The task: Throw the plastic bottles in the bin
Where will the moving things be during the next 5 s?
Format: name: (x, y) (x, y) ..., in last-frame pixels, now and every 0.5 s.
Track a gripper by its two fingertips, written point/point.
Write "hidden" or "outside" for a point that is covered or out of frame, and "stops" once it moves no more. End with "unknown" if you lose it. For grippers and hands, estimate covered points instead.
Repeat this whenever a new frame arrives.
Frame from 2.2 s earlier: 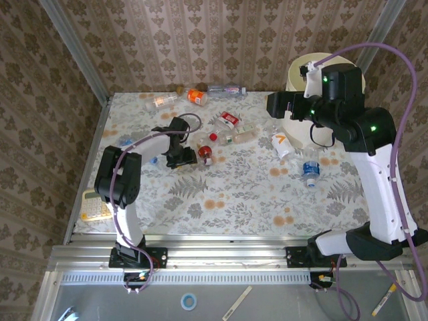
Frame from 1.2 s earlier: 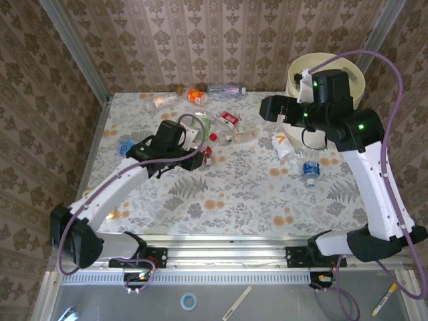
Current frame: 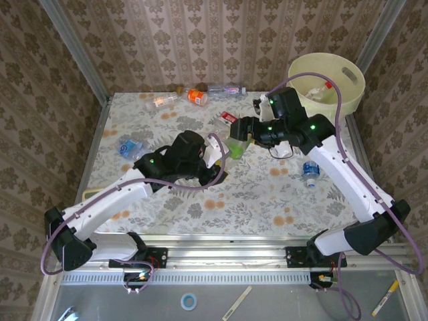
clear bottle with green label: (235, 147) (235, 144) (284, 83) (326, 45) hidden hidden hidden hidden hidden hidden hidden
robot's left gripper: (223, 166)/(227, 171) (215, 151)/(232, 169) (180, 141)/(200, 146) (165, 139)/(185, 140) (153, 144)/(173, 140) (141, 165)/(159, 151) (145, 166)/(162, 154) (147, 161)/(161, 150) (147, 162)/(160, 152) (147, 162)/(156, 155) (149, 162)/(154, 158)
robot's right gripper: (230, 133)/(245, 138) (237, 126)/(248, 129) (277, 75)/(292, 74) (334, 23)/(359, 20) outside (311, 65)/(337, 73) (292, 75)/(318, 81) (286, 95)/(312, 99) (283, 98)/(308, 102) (281, 99)/(305, 103) (280, 101)/(305, 104)

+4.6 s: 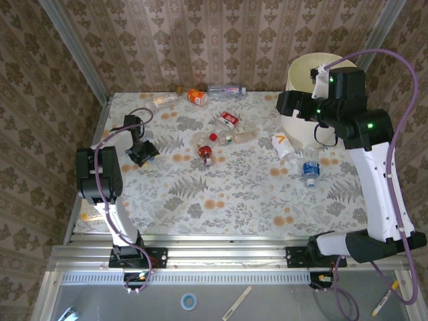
large bottle with blue label and blue cap: (136, 147) (140, 142) (172, 135) (203, 128) (225, 136) (234, 144) (239, 145) (242, 141) (266, 107) (336, 33) (337, 51)
robot's left gripper: (147, 161)/(156, 155) (148, 161)/(153, 158) (161, 150)/(167, 149) (193, 149)/(198, 151) (212, 159)/(216, 163) (223, 166)/(226, 171) (225, 166)/(228, 171) (219, 157)/(234, 172) (198, 145)/(215, 156) (195, 146)/(213, 155) (193, 145)/(211, 153)
robot's right gripper: (281, 100)/(305, 102) (280, 103)/(304, 106) (280, 111)/(303, 114) (268, 115)/(290, 118) (247, 123)/(268, 125) (240, 127)/(260, 129) (243, 128)/(255, 129) (244, 129)/(254, 130) (269, 98)/(281, 97) (346, 30)/(368, 31) (364, 10)/(384, 14)

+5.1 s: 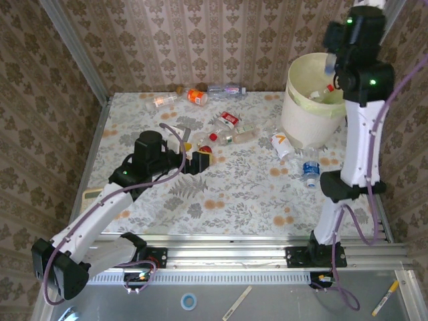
water bottle with blue label and white cap: (310, 166) (310, 166) (310, 166) (310, 166) (310, 166) (310, 167) (310, 168) (310, 170) (293, 172) (266, 157) (260, 106)
robot's left gripper: (192, 145)/(210, 153) (188, 145)/(206, 152) (189, 146)/(207, 152) (188, 146)/(207, 152) (186, 145)/(204, 151) (182, 144)/(201, 151) (180, 144)/(199, 151) (178, 143)/(197, 149) (181, 142)/(200, 147) (181, 143)/(200, 146) (178, 150)/(197, 150)
robot's right gripper: (340, 25)/(368, 31) (321, 79)/(350, 86) (304, 147)/(329, 156) (303, 162)/(326, 170) (305, 158)/(327, 163) (302, 163)/(321, 167) (304, 165)/(317, 168) (306, 166)/(318, 171) (289, 171)/(300, 176) (252, 163)/(264, 162) (253, 113)/(269, 108)

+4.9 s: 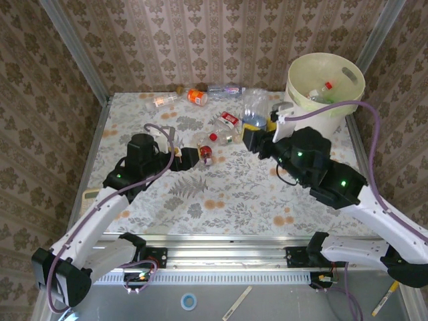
water bottle with blue label and white cap: (254, 116) (284, 64) (302, 32) hidden hidden hidden hidden hidden hidden hidden hidden
robot's left gripper: (178, 149)/(197, 149) (181, 148)/(200, 147) (190, 142)/(207, 140) (192, 144)/(209, 141) (193, 151)/(210, 146) (200, 157)/(217, 154) (204, 159)/(209, 159) (204, 158)/(206, 158) (205, 151)/(206, 151) (208, 147)/(208, 147) (202, 151)/(216, 153)
robot's right gripper: (246, 125)/(261, 120) (291, 62)/(313, 57) (295, 36)/(319, 33) (312, 59)/(342, 65) (308, 66)/(339, 72) (280, 89)/(308, 92) (275, 101)/(302, 104) (273, 102)/(299, 105) (269, 104)/(294, 108) (266, 108)/(291, 112) (265, 109)/(290, 113)

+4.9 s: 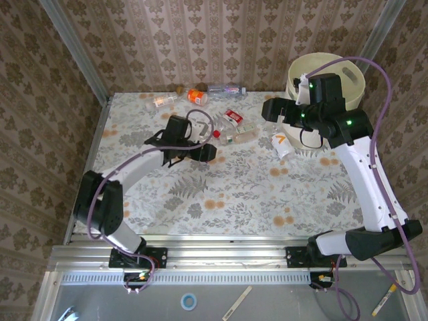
bottle with red label and purple cap: (205, 146) (204, 146) (204, 145) (207, 144) (219, 141) (232, 137) (242, 134) (249, 135) stops
robot's left gripper: (203, 148)/(216, 151) (201, 155)/(214, 157) (202, 159)/(208, 160) (198, 156)/(202, 157) (209, 144)/(213, 146) (227, 144)/(230, 148) (234, 147)/(237, 151) (242, 148)/(244, 151) (245, 149)/(248, 152) (245, 149)/(248, 153) (243, 141)/(253, 154)
robot's right gripper: (265, 109)/(290, 113) (265, 109)/(290, 113) (265, 110)/(290, 114) (263, 111)/(287, 115) (260, 108)/(284, 113) (259, 110)/(281, 116) (253, 113)/(274, 119) (244, 123)/(264, 129) (245, 124)/(261, 129) stops

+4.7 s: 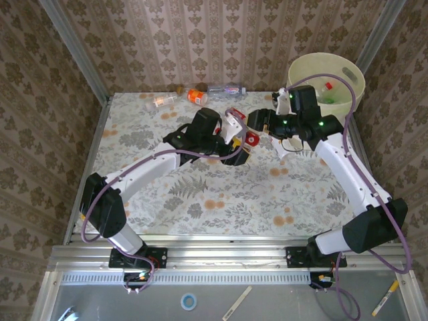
bottle with red label and purple cap: (253, 134) (250, 134) (254, 127) (290, 87) (338, 42) (341, 20) (332, 87) (333, 88) hidden hidden hidden
robot's left gripper: (243, 144)/(251, 154) (241, 140)/(253, 155) (220, 128)/(234, 140) (202, 123)/(219, 133) (205, 127)/(222, 135) (207, 124)/(224, 132) (213, 123)/(229, 129) (223, 122)/(241, 125) (224, 129)/(241, 133) (222, 130)/(238, 138) (231, 138)/(240, 143)
robot's right gripper: (246, 123)/(259, 127) (244, 122)/(257, 127) (247, 117)/(261, 121) (274, 85)/(292, 86) (321, 41)/(351, 39) (325, 21)/(354, 20) (315, 43)/(343, 48) (306, 45)/(335, 49) (267, 70)/(294, 69) (266, 87)/(293, 86) (266, 93)/(292, 93)

